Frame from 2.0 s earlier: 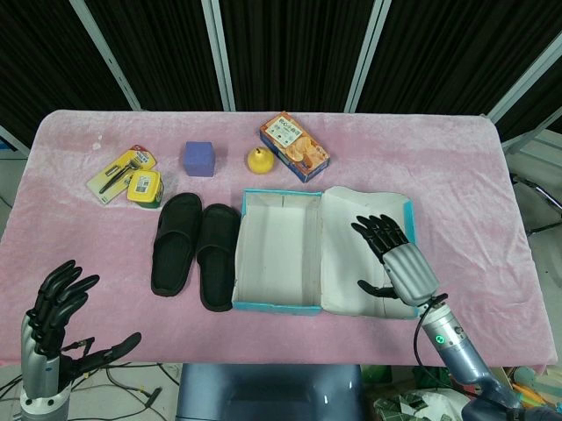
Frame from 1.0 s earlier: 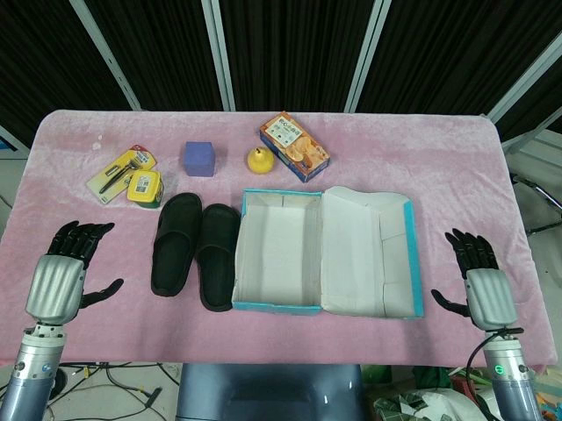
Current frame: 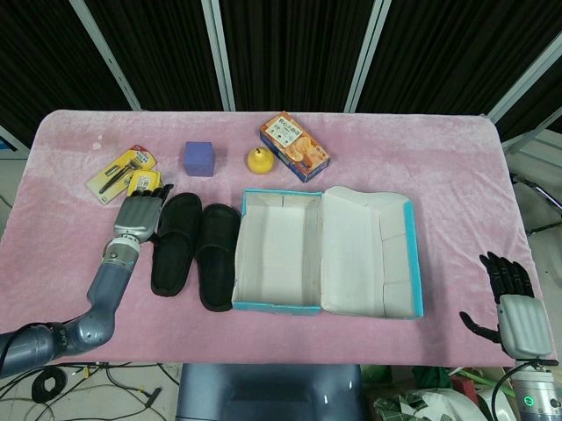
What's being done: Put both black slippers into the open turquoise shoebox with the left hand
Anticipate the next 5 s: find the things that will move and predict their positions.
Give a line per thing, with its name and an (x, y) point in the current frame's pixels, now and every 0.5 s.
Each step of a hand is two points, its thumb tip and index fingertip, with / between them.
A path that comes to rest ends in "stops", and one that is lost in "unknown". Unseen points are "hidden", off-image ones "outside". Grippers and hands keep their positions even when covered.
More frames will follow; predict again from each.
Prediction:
black slipper: (176, 244) (176, 244) (179, 250) (179, 245) (191, 241) (267, 257) (279, 218) (296, 236) (304, 249) (305, 255) (301, 257)
left robot hand: (164, 240)/(172, 185) (180, 238)/(190, 193) (183, 241)/(192, 202) (179, 234)/(188, 194) (184, 232)/(195, 186) (255, 247)/(278, 205) (266, 217)/(283, 168) (283, 234)/(303, 188) (292, 246)/(311, 202) (292, 253)/(312, 208) (288, 259)/(306, 207)
right robot hand: (461, 314)/(480, 256) (465, 313)/(486, 256) (467, 313)/(489, 256) (466, 311)/(489, 255) (464, 311)/(486, 254) (465, 313)/(488, 256) (470, 315)/(493, 258) (471, 316)/(496, 259) stops

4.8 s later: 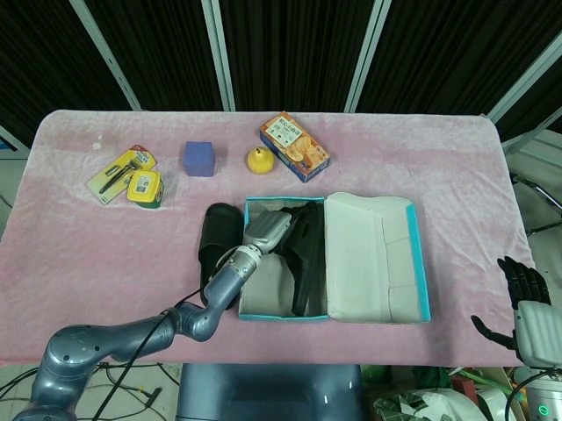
turquoise shoebox: (332, 259) (321, 261) (321, 261) (328, 260) stops
left robot hand: (289, 257)/(310, 209) (287, 261)/(301, 205) (287, 265)/(295, 206) (294, 259)/(295, 208) (304, 252)/(300, 205) (311, 263)/(310, 214) (317, 280)/(317, 232) (320, 290)/(322, 241) (321, 287)/(323, 235) (294, 272)/(298, 217) (236, 250)/(240, 192)

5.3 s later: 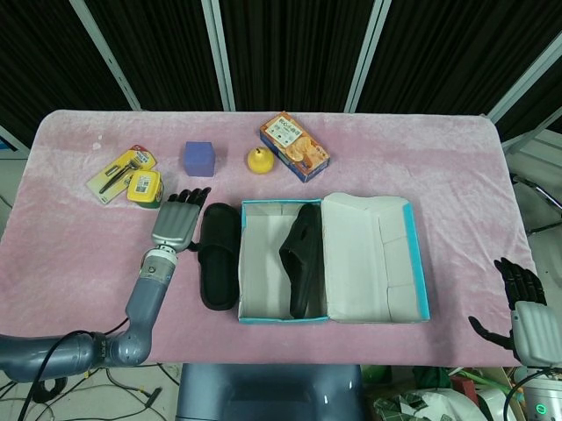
black slipper: (220, 256) (220, 256) (220, 257) (219, 258) (204, 246) (239, 253) (275, 249) (289, 257) (284, 261) (275, 258) (271, 255)
left robot hand: (208, 246)/(210, 189) (213, 250)/(218, 202) (214, 251)/(221, 207) (213, 249)/(218, 210) (192, 236)/(198, 196) (220, 246)/(237, 200) (254, 248)/(277, 201) (268, 257)/(293, 213) (266, 259)/(288, 214) (260, 256)/(276, 211) (259, 252)/(276, 208)

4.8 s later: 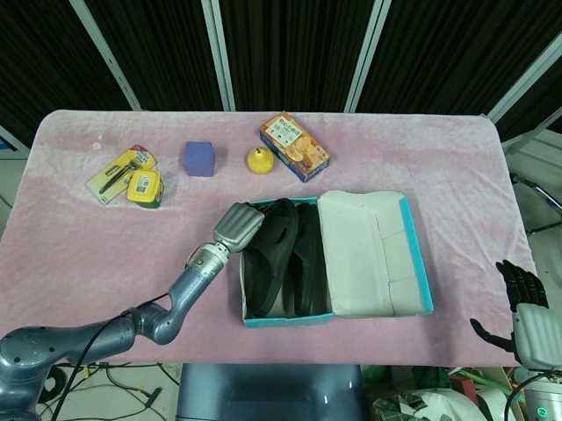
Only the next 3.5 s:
left robot hand: (257, 251)/(275, 209) (261, 253)/(278, 207) (266, 262)/(286, 206) (272, 268)/(286, 209) (294, 285)/(301, 232) (309, 292)/(316, 241) (309, 294)/(315, 242) (305, 284)/(312, 226)

